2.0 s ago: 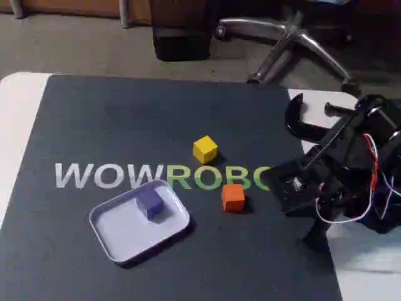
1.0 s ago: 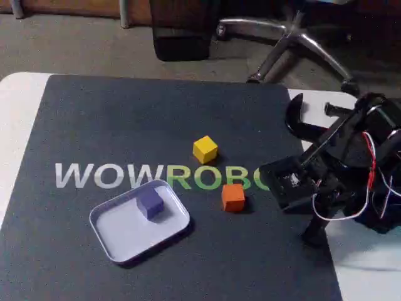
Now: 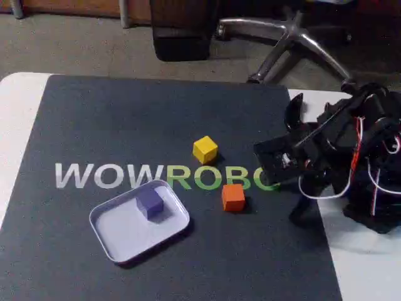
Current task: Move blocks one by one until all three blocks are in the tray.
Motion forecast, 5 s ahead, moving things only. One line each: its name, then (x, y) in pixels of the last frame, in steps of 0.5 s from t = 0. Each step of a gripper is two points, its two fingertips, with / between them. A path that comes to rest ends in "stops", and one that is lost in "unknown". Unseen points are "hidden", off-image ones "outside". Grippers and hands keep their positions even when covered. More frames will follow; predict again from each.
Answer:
gripper: (267, 179)/(288, 217) (260, 172)/(279, 212) (262, 172)/(280, 212) (259, 164)/(277, 204) (254, 155)/(270, 205) (271, 140)/(288, 194) (249, 148)/(257, 197) (242, 148)/(251, 194) (232, 164)/(244, 211) (224, 166)/(233, 211) (220, 171)/(228, 214)

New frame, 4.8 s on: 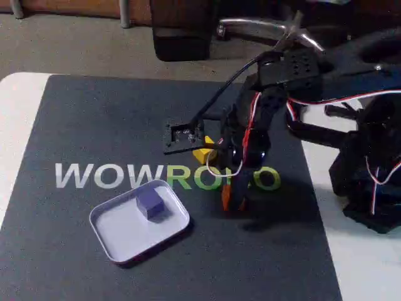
orange cube: (233, 198) (232, 197) (225, 187) (213, 180) (184, 186) (170, 216) (165, 222) stops
gripper: (220, 169)/(228, 213) (220, 171)/(227, 206) (220, 173)/(223, 190) (198, 169)/(197, 183) (174, 176)/(173, 191) (161, 182)/(161, 212) (187, 145)/(185, 181) (215, 110)/(207, 141) (220, 115)/(214, 145) (210, 134)/(207, 164) (204, 136)/(200, 163)

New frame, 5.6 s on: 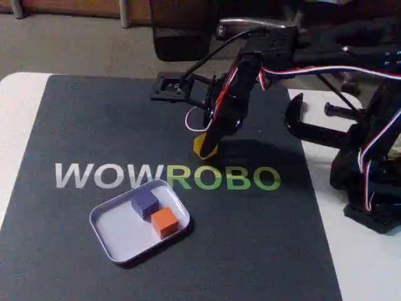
yellow cube: (206, 146) (206, 146) (194, 144) (176, 167) (159, 191) (154, 201) (153, 205) stops
purple cube: (145, 204) (145, 204) (145, 204) (145, 204) (145, 204) (135, 209) stops
gripper: (204, 136)/(200, 155) (204, 137)/(201, 153) (194, 133)/(191, 151) (180, 164)/(181, 186) (158, 176)/(157, 197) (158, 169)/(155, 213) (170, 145)/(164, 187) (205, 94)/(193, 131) (233, 103)/(232, 118) (239, 137)/(239, 137) (254, 173)/(254, 173)

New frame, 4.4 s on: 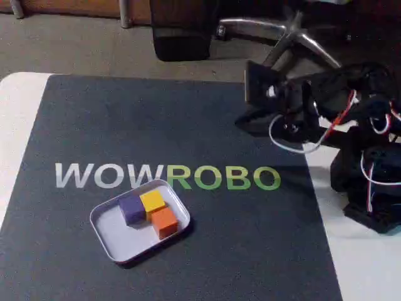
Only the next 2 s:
gripper: (236, 126)/(236, 126) (250, 166)/(250, 166) (273, 190)/(273, 190) (275, 186)/(276, 190) (275, 186)/(276, 190)

